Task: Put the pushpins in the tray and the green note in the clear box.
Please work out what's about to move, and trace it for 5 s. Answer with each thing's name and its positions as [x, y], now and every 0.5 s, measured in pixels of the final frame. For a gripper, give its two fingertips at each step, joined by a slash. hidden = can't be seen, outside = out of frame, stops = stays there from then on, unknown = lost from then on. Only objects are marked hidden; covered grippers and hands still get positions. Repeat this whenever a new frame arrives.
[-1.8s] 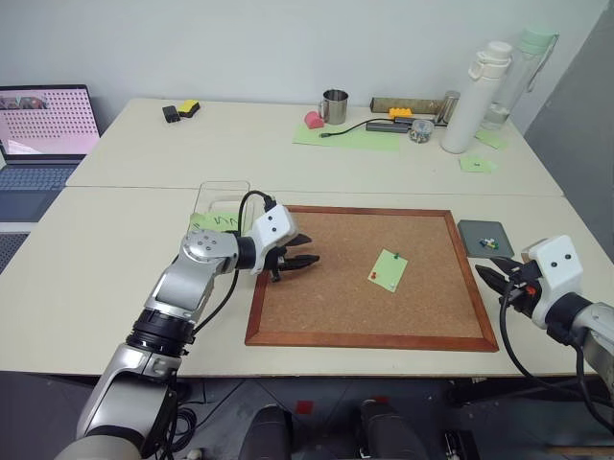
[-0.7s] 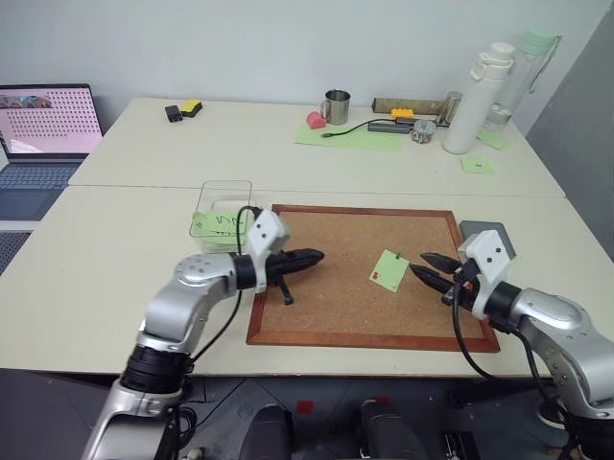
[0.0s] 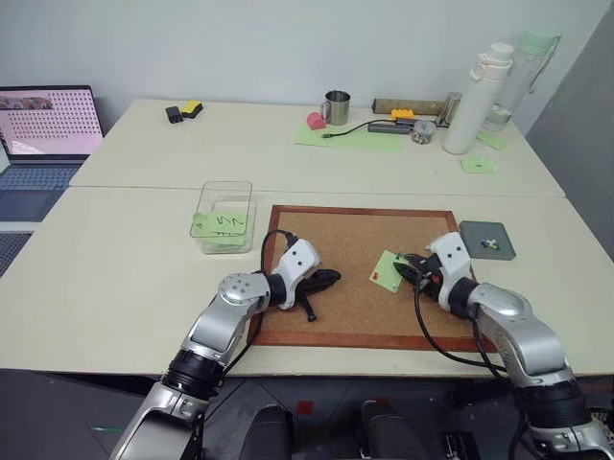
green pushpin: [396, 255] hidden hidden hidden hidden hidden hidden [475, 229] stops
right gripper: [393, 263]/[403, 255] [393, 253]/[400, 247] [392, 243]/[397, 239] [412, 227]/[415, 224] [459, 219]/[463, 217] [473, 221]/[482, 217] [471, 223]/[485, 216] [439, 236]/[451, 226] [404, 258]/[413, 248] [382, 282]/[390, 272] [382, 272]/[386, 267]

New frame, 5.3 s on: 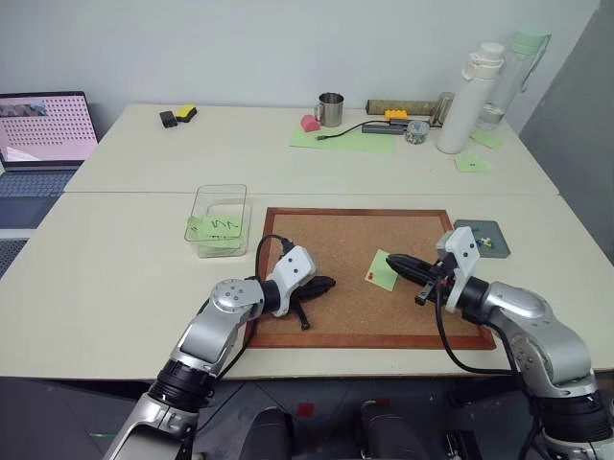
green note: [385, 270] [385, 270] [385, 270] [385, 270] [385, 270] [385, 270] [385, 270] [387, 268] [401, 256] [393, 241] [369, 240]
left gripper: [333, 279]/[336, 282] [332, 280]/[336, 284] [332, 281]/[335, 285] [332, 281]/[335, 285] [332, 281]/[335, 285] [331, 282]/[334, 285] [330, 282]/[333, 285] [331, 278]/[334, 282] [335, 262]/[340, 266] [351, 248]/[355, 249] [364, 245]/[369, 246]
right gripper: [386, 260]/[389, 256] [476, 224]/[480, 221] [473, 225]/[479, 221] [473, 227]/[487, 221] [452, 237]/[465, 229] [365, 274]/[375, 263] [355, 274]/[364, 267] [362, 271]/[365, 267] [375, 269]/[377, 264] [371, 269]/[372, 263] [350, 275]/[349, 267]

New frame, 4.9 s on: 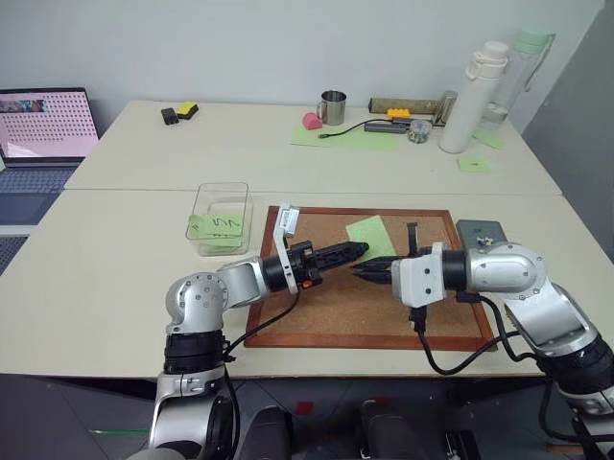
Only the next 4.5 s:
green note: [371, 240] [358, 241] [358, 245] [365, 247] [371, 249] [387, 252] [369, 247] [303, 223] [237, 199] [214, 196]
left gripper: [365, 245]/[369, 246] [363, 244]/[368, 243] [364, 249]/[366, 249] [371, 250]/[373, 250] [378, 250]/[380, 252] [392, 252]/[394, 254] [373, 247]/[376, 248] [308, 221]/[311, 223] [243, 196]/[246, 197] [219, 195]/[222, 195]
right gripper: [352, 274]/[351, 266] [341, 278]/[339, 270] [340, 278]/[339, 271] [394, 250]/[395, 245] [449, 222]/[452, 219] [478, 222]/[482, 219] [461, 229]/[467, 224] [415, 234]/[422, 224] [369, 240]/[377, 225] [353, 241]/[362, 224]

